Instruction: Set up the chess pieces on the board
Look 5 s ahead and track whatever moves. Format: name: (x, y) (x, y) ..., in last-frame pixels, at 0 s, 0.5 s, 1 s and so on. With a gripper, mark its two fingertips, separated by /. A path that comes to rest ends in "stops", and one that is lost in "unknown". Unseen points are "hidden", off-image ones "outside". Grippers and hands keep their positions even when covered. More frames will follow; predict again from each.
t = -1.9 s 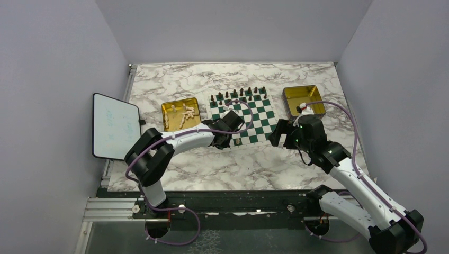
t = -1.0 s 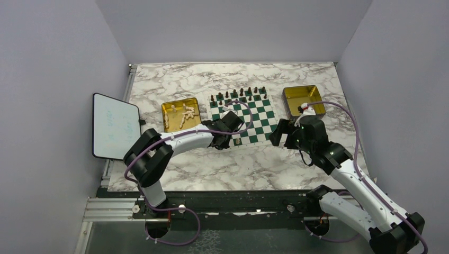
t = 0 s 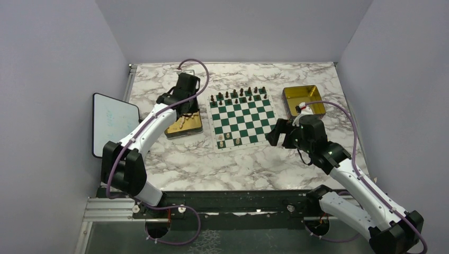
robot's left gripper: (191, 108)/(194, 108) (173, 107)/(178, 106) (171, 106)/(177, 105) (169, 105)/(174, 104) (170, 107)/(173, 106) (172, 105)/(175, 105) (177, 100)/(179, 100) (200, 104)/(203, 104) (228, 116)/(231, 117) (244, 117)/(246, 118) (248, 123)/(250, 125)
robot's right gripper: (267, 135)/(285, 137) (266, 138)/(283, 139) (266, 137)/(283, 139) (266, 138)/(283, 139) (266, 138)/(283, 139) (266, 139)/(283, 140) (266, 139)/(283, 140) (268, 138)/(286, 140) (271, 139)/(289, 141) (274, 138)/(292, 140) (275, 138)/(293, 141)

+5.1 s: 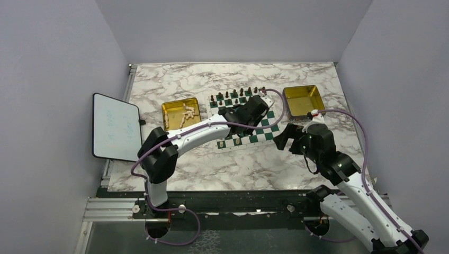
robot's left gripper: (248, 125)/(250, 127) (246, 134)/(248, 136) (246, 137)/(248, 138) (246, 136)/(248, 138) (246, 136)/(248, 138) (247, 135)/(249, 137) (247, 135)/(249, 137) (246, 136)/(249, 137) (243, 136)/(249, 140) (246, 125)/(254, 130) (220, 109)/(225, 110)

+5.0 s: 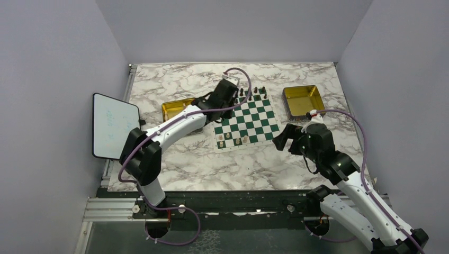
robot's left gripper: (224, 110)/(229, 112) (189, 104)/(192, 104) (181, 105)/(186, 104) (181, 105)/(185, 104) (182, 106)/(185, 105) (182, 104)/(185, 104) (183, 104)/(184, 104) (181, 98)/(182, 98) (186, 94)/(187, 93) (213, 109)/(214, 109) (233, 123)/(234, 124)

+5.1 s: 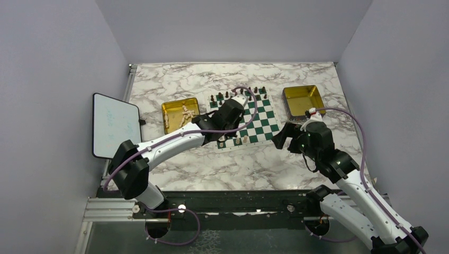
robot's left gripper: (234, 128)/(235, 128) (230, 136)/(231, 136) (231, 138)/(232, 139) (231, 140)/(232, 140) (230, 141)/(231, 142) (229, 141)/(232, 142) (229, 141)/(231, 141) (229, 140)/(232, 142) (231, 132)/(238, 134) (205, 110)/(211, 110) (179, 106)/(184, 105)

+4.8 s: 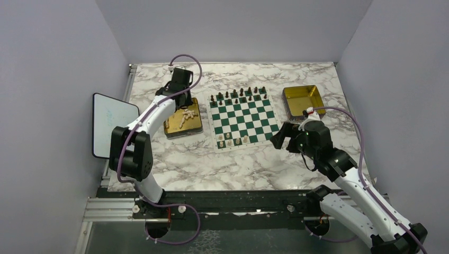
robot's left gripper: (183, 103)/(188, 102) (180, 111)/(185, 110) (179, 115)/(182, 115) (181, 116)/(182, 116) (182, 111)/(182, 111) (184, 109)/(186, 109) (182, 116)/(187, 116) (181, 119)/(185, 119) (183, 115)/(184, 115) (189, 103)/(191, 103) (201, 105)/(202, 104)
robot's right gripper: (272, 138)/(290, 140) (272, 138)/(290, 140) (272, 138)/(290, 140) (272, 137)/(290, 140) (271, 138)/(289, 140) (266, 138)/(283, 140) (265, 137)/(281, 139) (265, 137)/(282, 139) (265, 137)/(282, 139) (259, 136)/(273, 138) (236, 117)/(249, 113)

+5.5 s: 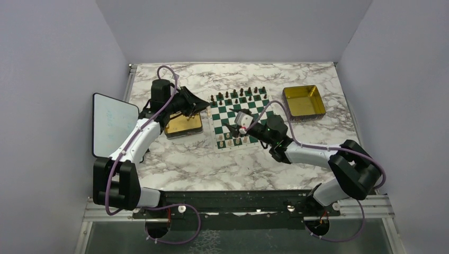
light wooden chess piece: (208, 111) (209, 118) (210, 118) (212, 118) (217, 117) hidden hidden hidden hidden hidden hidden
robot's left gripper: (208, 105)/(209, 103) (210, 111)/(211, 110) (211, 112)/(212, 110) (211, 113)/(212, 111) (206, 106)/(207, 105) (197, 106)/(199, 106) (196, 113)/(198, 113) stops
robot's right gripper: (222, 123)/(228, 110) (210, 127)/(212, 116) (208, 126)/(209, 118) (208, 122)/(208, 122) (220, 116)/(221, 115) (244, 122)/(245, 122) (263, 133)/(263, 133) (265, 134)/(266, 134) (264, 133)/(265, 133) (262, 134)/(263, 134) (261, 134)/(263, 134)

